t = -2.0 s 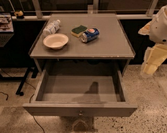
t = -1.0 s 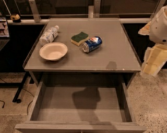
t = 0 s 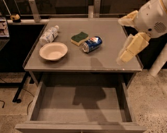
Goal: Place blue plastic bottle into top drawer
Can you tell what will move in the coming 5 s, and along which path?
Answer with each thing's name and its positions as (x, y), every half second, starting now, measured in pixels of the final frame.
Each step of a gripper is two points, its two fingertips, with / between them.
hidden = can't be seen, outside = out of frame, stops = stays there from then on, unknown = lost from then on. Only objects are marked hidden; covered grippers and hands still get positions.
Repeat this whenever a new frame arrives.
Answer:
robot gripper: (119, 63)/(119, 21) (109, 50)/(110, 12) (100, 42)/(105, 12) (95, 42)/(106, 19) (90, 43)/(106, 25) (86, 42)/(105, 30) (84, 40)/(105, 31) (84, 36)/(104, 31) (85, 28)/(104, 29) (86, 20)/(104, 28) (86, 17)/(103, 27)

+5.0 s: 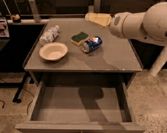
robot gripper: (86, 17)/(103, 27) (82, 14)/(99, 24) (72, 6)/(90, 17) (64, 5)/(98, 21) (61, 6)/(95, 21) (59, 6)/(93, 21) (55, 7)/(88, 21) (52, 11)/(85, 22) (51, 15)/(84, 26) (51, 17)/(83, 28) (50, 18)/(80, 29)

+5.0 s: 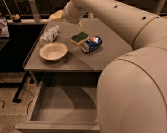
robot gripper: (50, 18)/(80, 29) (45, 16)/(77, 28) (42, 16)/(74, 27) (40, 17)/(70, 29) (37, 19)/(67, 31) (36, 21)/(65, 32) (36, 24)/(65, 33) (37, 26)/(66, 34) (37, 28)/(65, 35) (38, 30)/(64, 36) (38, 31)/(63, 36)

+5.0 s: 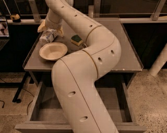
clear plastic bottle with blue label: (49, 36) (49, 35) (49, 35) (50, 35) (51, 34) (52, 34) (52, 31) (51, 26) (50, 24) (50, 26) (50, 28)
robot gripper: (38, 31)/(63, 36) (40, 32)/(60, 36) (42, 33)/(58, 36) (44, 33)/(57, 36) (44, 32)/(58, 35) (45, 32)/(59, 34) (45, 28)/(59, 30) (43, 24)/(57, 24) (41, 21)/(56, 22) (41, 24)/(55, 23) (41, 26)/(54, 25)

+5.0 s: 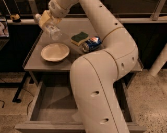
clear plastic bottle with blue label: (50, 28) (51, 27) (55, 27) (58, 26) (58, 31) (57, 38) (57, 40) (58, 44) (61, 53) (64, 62) (65, 69)
robot gripper: (41, 26)/(54, 25) (42, 25)/(56, 24) (45, 24)/(60, 24) (48, 22)/(64, 23) (48, 28)/(65, 29) (47, 34)/(64, 35) (47, 36)/(65, 37) (48, 39)/(66, 41) (52, 49)/(69, 51) (54, 58)/(71, 60) (57, 65)/(73, 69)

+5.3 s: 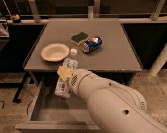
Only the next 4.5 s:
clear plastic bottle with blue label: (67, 74) (67, 74) (71, 80) (76, 86) (76, 87) (78, 92) (82, 99) (82, 100) (85, 104) (84, 101)
robot gripper: (58, 70)/(74, 75) (59, 71)/(74, 75) (64, 75)/(79, 79) (69, 79)/(85, 84) (70, 81)/(86, 86) (72, 85)/(88, 91) (76, 92)/(91, 98) (77, 93)/(91, 99) (80, 96)/(93, 103) (80, 93)/(92, 100)

